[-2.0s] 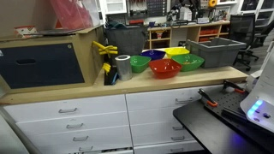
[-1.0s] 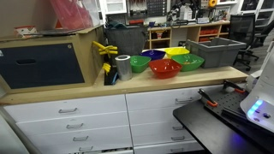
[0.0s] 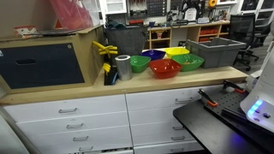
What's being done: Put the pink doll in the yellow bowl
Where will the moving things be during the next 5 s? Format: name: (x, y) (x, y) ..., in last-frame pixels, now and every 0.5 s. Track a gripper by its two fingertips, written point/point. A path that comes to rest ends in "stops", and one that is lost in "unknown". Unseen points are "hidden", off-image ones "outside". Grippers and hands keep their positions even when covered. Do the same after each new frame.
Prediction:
gripper: (196, 19)/(184, 19) (207, 20)/(194, 21) (213, 24)/(201, 26) (211, 23)/(199, 26) (209, 24)/(197, 26) (214, 32)/(202, 34) (220, 41)/(208, 43) (215, 48)/(203, 49) (209, 52)/(198, 53) (204, 53)/(194, 54) (201, 54)/(197, 55)

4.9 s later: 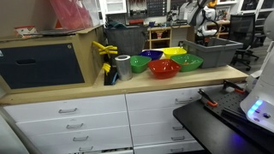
pink doll: hidden hidden (196, 39) (192, 38) (186, 39) (182, 41) hidden hidden hidden hidden hidden
gripper: (202, 54)/(196, 55) (200, 52)/(200, 52) (198, 40)/(198, 40) (194, 35)/(194, 35) (186, 36)/(186, 36) (181, 41)/(181, 41) (176, 42)/(175, 42) (174, 41)/(170, 41) (184, 33)/(175, 34) (194, 22)/(183, 24) (202, 15)/(190, 18)

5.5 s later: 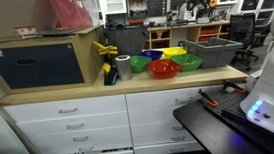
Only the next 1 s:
gripper: (205, 13)/(193, 16) (202, 15)/(189, 17) (206, 5)/(193, 6)

